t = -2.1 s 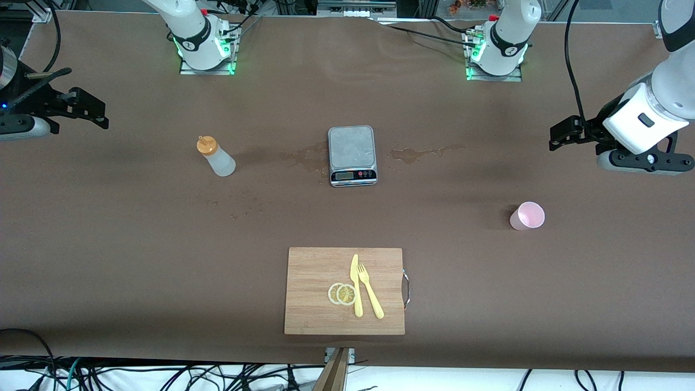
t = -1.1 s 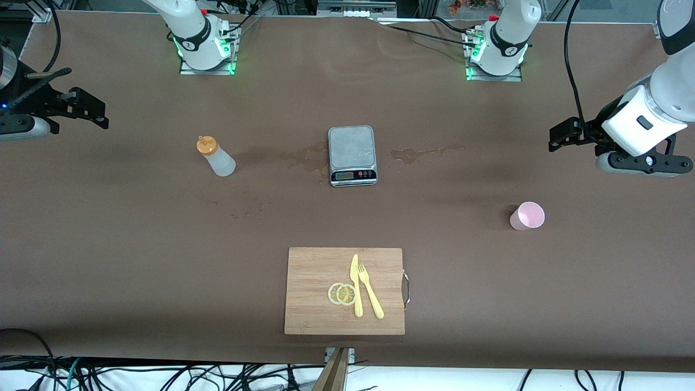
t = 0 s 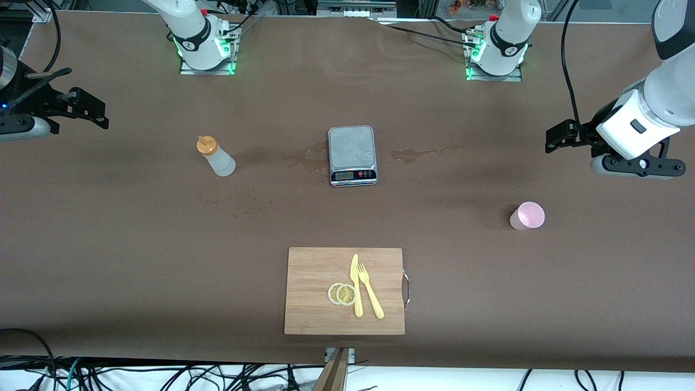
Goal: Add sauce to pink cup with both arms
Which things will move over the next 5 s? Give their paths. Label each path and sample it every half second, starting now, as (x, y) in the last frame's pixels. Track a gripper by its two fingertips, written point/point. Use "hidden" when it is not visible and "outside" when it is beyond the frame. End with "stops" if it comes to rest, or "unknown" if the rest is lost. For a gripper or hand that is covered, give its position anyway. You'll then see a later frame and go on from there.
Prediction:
pink cup: (527, 216) (527, 216) (527, 216) (527, 216) (527, 216) (527, 216) (527, 216) (527, 216) (528, 218) (516, 215) (478, 198)
robot's left gripper: (548, 148)/(591, 152) (550, 150)/(592, 153) (555, 153)/(596, 154) (559, 169)/(596, 171) (550, 189)/(583, 192) (546, 207)/(576, 209) (543, 216)/(572, 217) (536, 220)/(565, 222) (539, 220)/(553, 221) (540, 216)/(542, 216) (486, 203)/(487, 203)

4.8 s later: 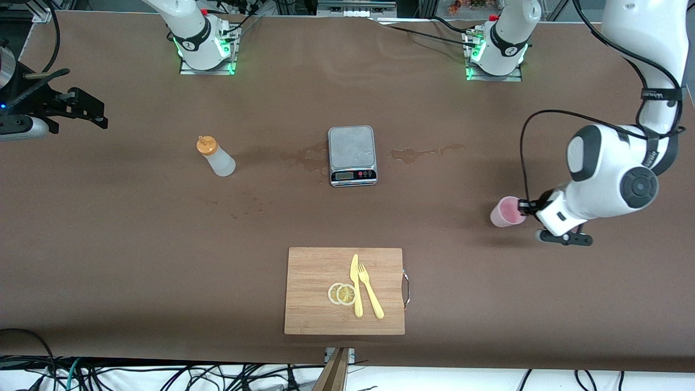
pink cup: (507, 212) (448, 185) (388, 158) (350, 139) (346, 139) stops
robot's left gripper: (522, 212)/(523, 212) (443, 185)/(444, 185) (390, 151)/(391, 151) (364, 134)/(365, 134) (357, 131)/(358, 131) (355, 133)/(357, 132) (344, 139)/(365, 134) (375, 162)/(409, 159) (488, 185)/(525, 178) (550, 169)/(588, 160) (588, 161)/(628, 160)
robot's right gripper: (59, 129)/(104, 125) (59, 129)/(104, 125) (59, 131)/(105, 126) (60, 136)/(105, 132) (81, 147)/(122, 142) (75, 145)/(118, 139) (71, 136)/(114, 129) (92, 143)/(129, 120) (120, 163)/(142, 132) (140, 176)/(145, 141) (159, 160)/(153, 129)

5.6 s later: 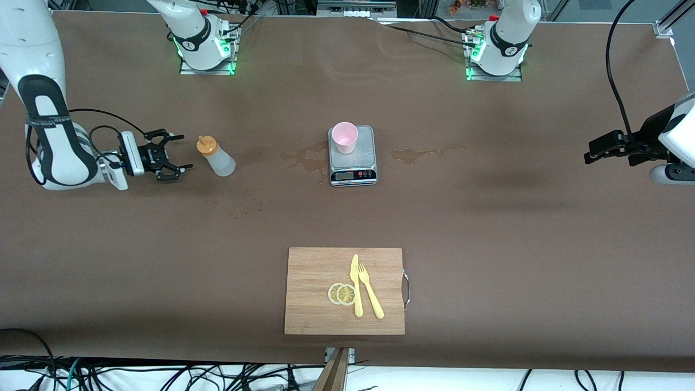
sauce bottle with orange cap: (216, 156) (216, 156) (217, 157) (219, 165) (222, 174) (239, 171) (263, 161) (276, 151) (281, 144) (288, 135) (292, 131)
robot's right gripper: (191, 164)/(183, 137) (213, 169)/(205, 143) (221, 173)/(213, 147) (222, 174)/(218, 158) (221, 184)/(219, 171) (236, 185)/(234, 172) (255, 175)/(254, 163) (267, 162)/(267, 150) (273, 152)/(272, 140) (280, 143)/(279, 131) (283, 136)/(283, 125)

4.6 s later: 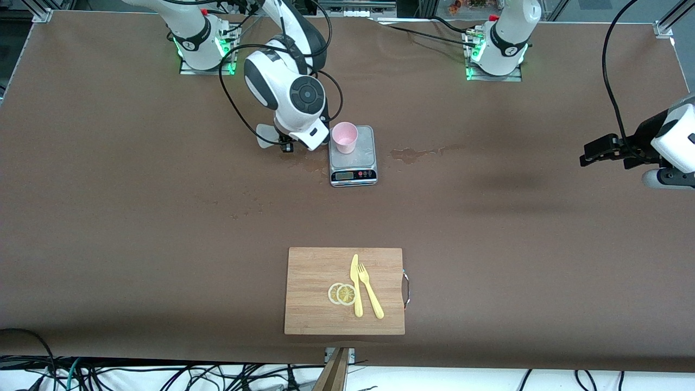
sauce bottle with orange cap: (290, 134) (293, 130) (295, 129) (294, 130) (295, 131) (296, 133) (299, 143) (263, 159) (218, 168) (199, 166) (206, 167)
robot's right gripper: (281, 141)/(280, 129) (283, 135)/(282, 123) (284, 136)/(284, 124) (281, 138)/(281, 127) (284, 138)/(284, 127) (284, 138)/(285, 127) (286, 143)/(289, 131) (259, 166)/(259, 153) (216, 179)/(214, 167) (197, 170)/(195, 159) (212, 172)/(209, 161)

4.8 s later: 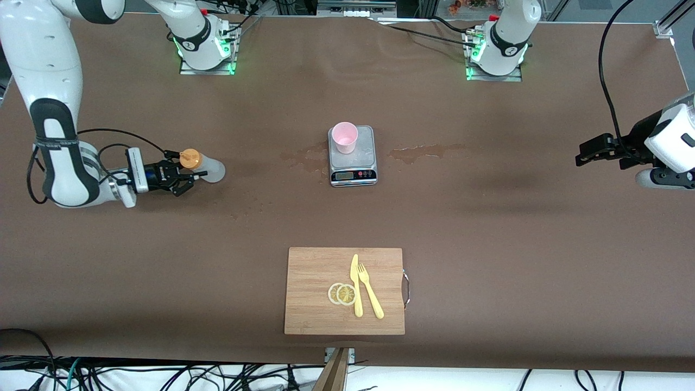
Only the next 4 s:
robot's right gripper: (207, 172)/(204, 161) (211, 176)/(207, 160) (202, 185)/(195, 158) (165, 185)/(158, 158) (84, 176)/(86, 141) (75, 173)/(92, 136) (73, 160)/(106, 133) (86, 140)/(128, 131) (71, 136)/(115, 131)

